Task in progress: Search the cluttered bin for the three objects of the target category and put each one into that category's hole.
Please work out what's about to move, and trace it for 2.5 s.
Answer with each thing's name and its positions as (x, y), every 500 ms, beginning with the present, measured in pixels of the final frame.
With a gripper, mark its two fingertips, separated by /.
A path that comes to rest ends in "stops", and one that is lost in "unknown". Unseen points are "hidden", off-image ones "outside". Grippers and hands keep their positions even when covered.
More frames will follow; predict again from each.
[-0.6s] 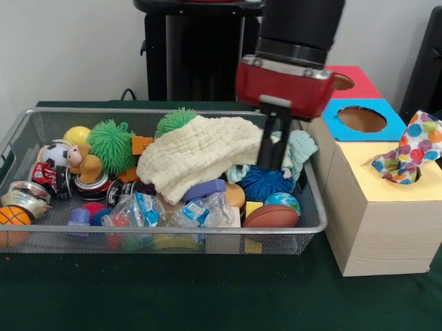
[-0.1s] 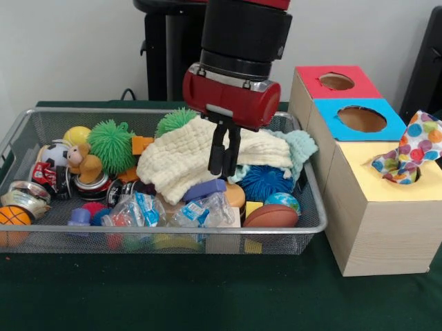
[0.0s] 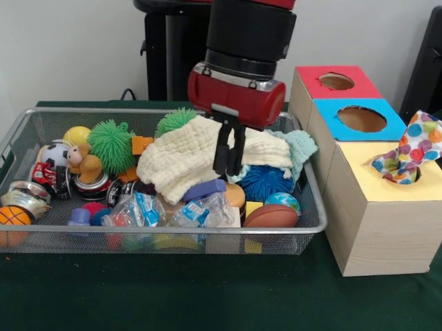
gripper: (216, 172)/(216, 172) (267, 174)/(267, 174) (283, 179)/(283, 179) (274, 182)/(274, 182) (273, 179)/(273, 179) (278, 176)/(278, 176)

